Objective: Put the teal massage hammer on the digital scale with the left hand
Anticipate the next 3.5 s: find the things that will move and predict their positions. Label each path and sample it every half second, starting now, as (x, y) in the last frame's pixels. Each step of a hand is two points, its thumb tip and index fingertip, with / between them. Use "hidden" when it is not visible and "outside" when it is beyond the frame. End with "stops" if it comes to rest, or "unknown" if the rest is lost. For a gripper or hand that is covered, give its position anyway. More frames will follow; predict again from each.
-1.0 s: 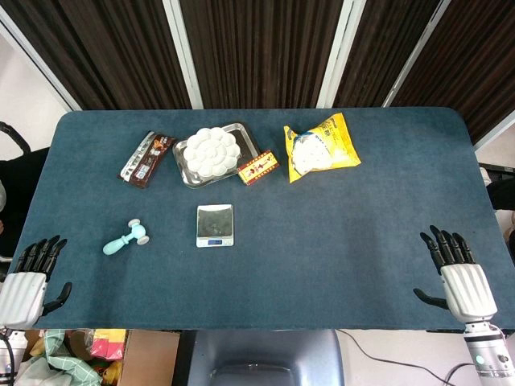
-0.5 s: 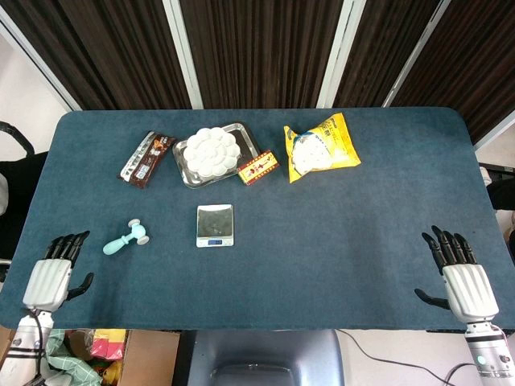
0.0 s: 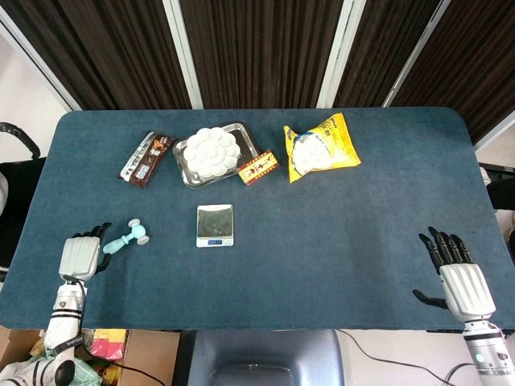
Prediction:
teal massage hammer: (127, 238) (128, 236) (133, 229) (148, 221) (178, 218) (199, 221) (211, 223) (213, 223)
left robot hand: (109, 254)/(111, 224) (118, 248)/(117, 225) (124, 241)/(121, 221) (142, 232)/(138, 214) (170, 228)/(166, 210) (191, 230)/(188, 212) (202, 232)/(201, 213) (203, 232)/(204, 213)

